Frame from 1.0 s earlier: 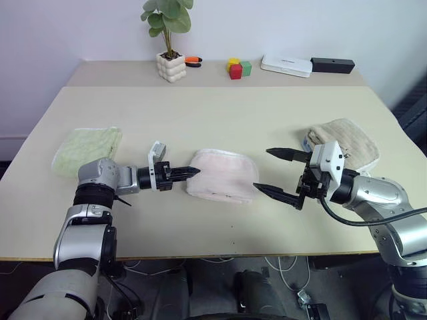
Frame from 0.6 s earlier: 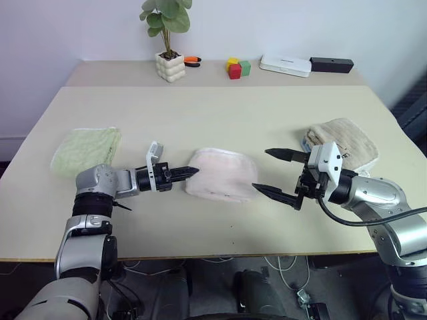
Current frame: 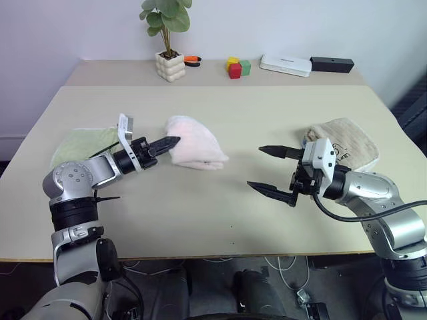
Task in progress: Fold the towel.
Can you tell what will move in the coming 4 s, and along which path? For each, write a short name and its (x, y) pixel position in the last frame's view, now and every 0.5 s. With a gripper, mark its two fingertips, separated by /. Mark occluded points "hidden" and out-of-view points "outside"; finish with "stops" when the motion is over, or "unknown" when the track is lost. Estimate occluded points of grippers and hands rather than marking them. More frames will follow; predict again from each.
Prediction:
pink towel: (194, 145) (161, 127) (124, 119) (85, 113) (57, 119) (65, 151) stops
left gripper: (180, 138)/(179, 141) (151, 119)/(151, 123) (111, 112)/(111, 116) (70, 107)/(71, 111) (44, 120)/(45, 124) (64, 169)/(66, 174) (72, 176)/(77, 185) (106, 167)/(117, 178) (147, 134)/(162, 145)
right gripper: (258, 148)/(247, 182) (256, 147)/(245, 182) (255, 143)/(245, 177) (256, 139)/(247, 172) (256, 136)/(248, 168) (256, 137)/(247, 169) (254, 137)/(246, 170) (255, 138)/(247, 169) (258, 138)/(249, 167)

